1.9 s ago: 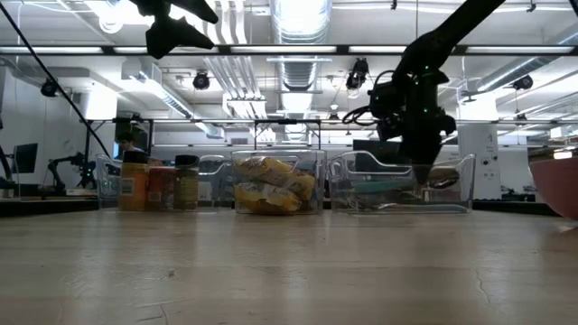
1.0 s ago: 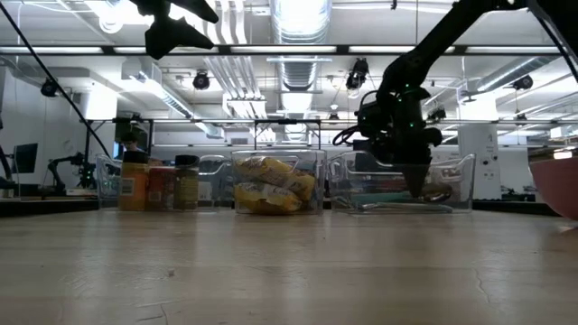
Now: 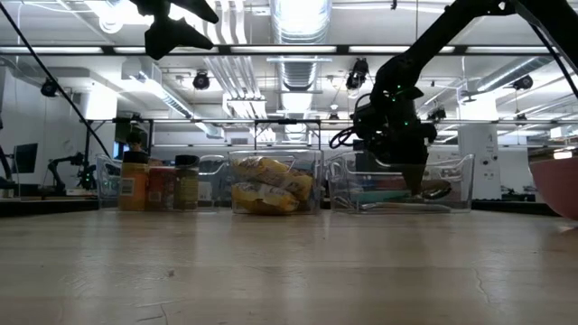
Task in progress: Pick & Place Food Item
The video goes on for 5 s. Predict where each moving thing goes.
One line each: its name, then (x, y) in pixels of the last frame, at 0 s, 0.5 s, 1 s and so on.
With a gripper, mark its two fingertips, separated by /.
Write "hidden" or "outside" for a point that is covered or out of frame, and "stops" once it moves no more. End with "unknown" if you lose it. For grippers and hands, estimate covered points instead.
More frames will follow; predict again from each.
teal-handled utensil: (401, 193) (403, 199) (404, 205) stops
robot's left gripper: (213, 47)/(218, 22) (213, 48)/(218, 22) (213, 48)/(218, 23) (211, 48)/(216, 22) (187, 42)/(188, 11) (60, 17)/outside outside outside outside outside outside
robot's right gripper: (415, 194)/(415, 194) (415, 194)/(415, 195) (415, 193)/(414, 197) (416, 190)/(414, 193) (407, 150)/(407, 155) (410, 117)/(412, 123) (408, 114)/(412, 121) (429, 130)/(429, 133) (445, 118)/(444, 122) (451, 119)/(451, 123) (451, 120)/(451, 123)

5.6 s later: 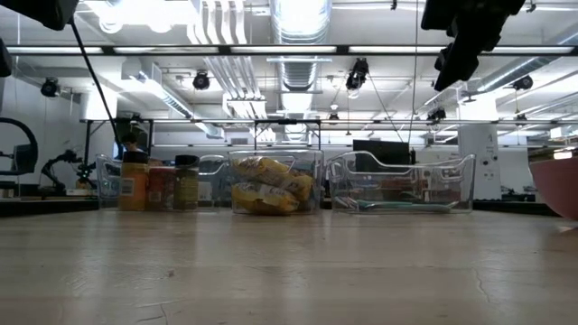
red spice tin: hidden hidden hidden hidden hidden hidden hidden hidden hidden (83, 86) (227, 22)
robot's left gripper: outside outside outside outside outside outside outside outside outside (97, 96)/(123, 70) (239, 28)/(252, 3)
robot's right gripper: (444, 77)/(437, 90) (448, 67)/(440, 83) (451, 64)/(443, 80) (448, 70)/(439, 83) (448, 70)/(438, 82) (448, 69)/(439, 82) (448, 69)/(439, 82) (448, 68)/(439, 82) (448, 68)/(440, 82) outside/(404, 27) outside

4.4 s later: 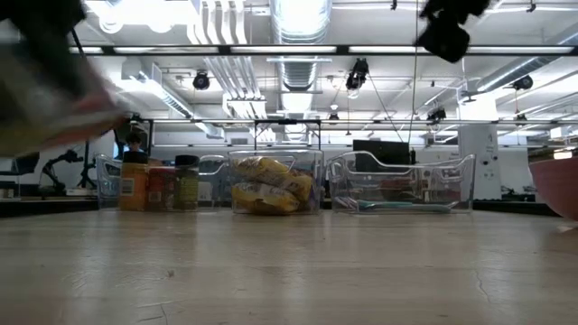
red spice tin: (50, 101) (218, 25) (262, 10) (289, 1) hidden hidden hidden hidden hidden hidden hidden
robot's left gripper: (31, 131)/(65, 109) (216, 37)/(231, 12) (278, 8)/outside outside outside outside outside outside outside outside outside
robot's right gripper: (425, 26)/(419, 51) outside outside outside outside outside outside outside outside outside outside

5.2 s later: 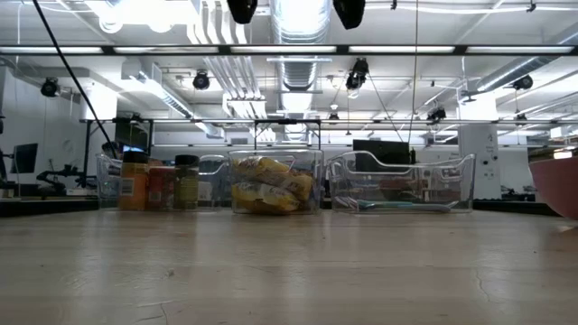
red spice tin: hidden (296, 0) (298, 3) (282, 4) (267, 6) (263, 5) (263, 5) (264, 5) (267, 5) (266, 6) (252, 9)
robot's left gripper: outside outside outside (255, 3)/outside (245, 0)/outside (246, 21)/outside (244, 19)/outside (244, 10)/outside (245, 5)/outside (245, 7)/outside (236, 10)/outside
robot's right gripper: outside outside outside outside/(287, 9) outside/(269, 16) outside/(264, 7) outside/(266, 7) outside/(268, 6) outside/(267, 6) outside/(267, 18) outside/(289, 43)

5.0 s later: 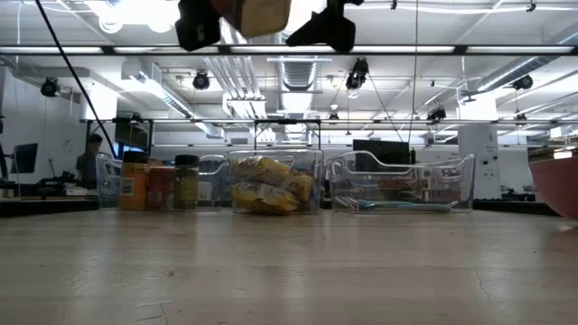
red spice tin: (252, 9) (233, 49) (216, 97) (217, 122) (213, 149) (209, 166) (208, 177) (205, 183) (204, 187) stops
robot's left gripper: (236, 10)/outside (221, 51)/(228, 24) (200, 101)/(213, 87) (207, 119)/(221, 111) (200, 145)/(217, 141) (201, 161)/(218, 157) (196, 174)/(214, 170) (192, 180)/(210, 177) (189, 181)/(213, 176) (190, 181)/(214, 176) (196, 151)/(218, 143)
robot's right gripper: outside/(289, 43) outside/(321, 31) outside/(327, 31) outside/(333, 37) outside/(336, 39) (330, 0)/(336, 40) (330, 0)/(337, 41) outside/(337, 40) stops

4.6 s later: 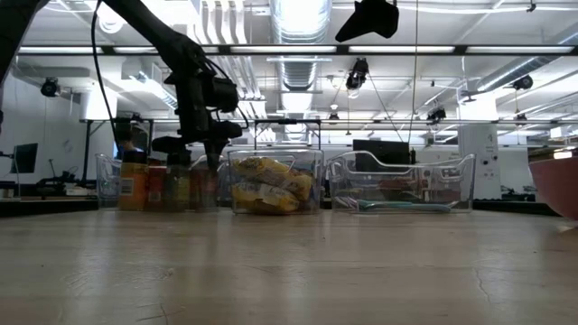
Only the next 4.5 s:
robot's left gripper: (190, 180)/(214, 176) (197, 140)/(218, 131) (229, 53)/(238, 27) (217, 6)/outside (198, 54)/(192, 21) (189, 73)/(178, 43) (165, 79)/(153, 50) (154, 116)/(143, 93) (156, 124)/(142, 103) (156, 125)/(142, 104)
robot's right gripper: outside/(339, 39) outside/(341, 35) outside/(358, 26) outside/(367, 11) (407, 4)/(397, 42) (433, 1)/(415, 43) (446, 8)/(423, 50) (454, 18)/(425, 55) (465, 19)/(431, 55) (464, 31)/(430, 66)

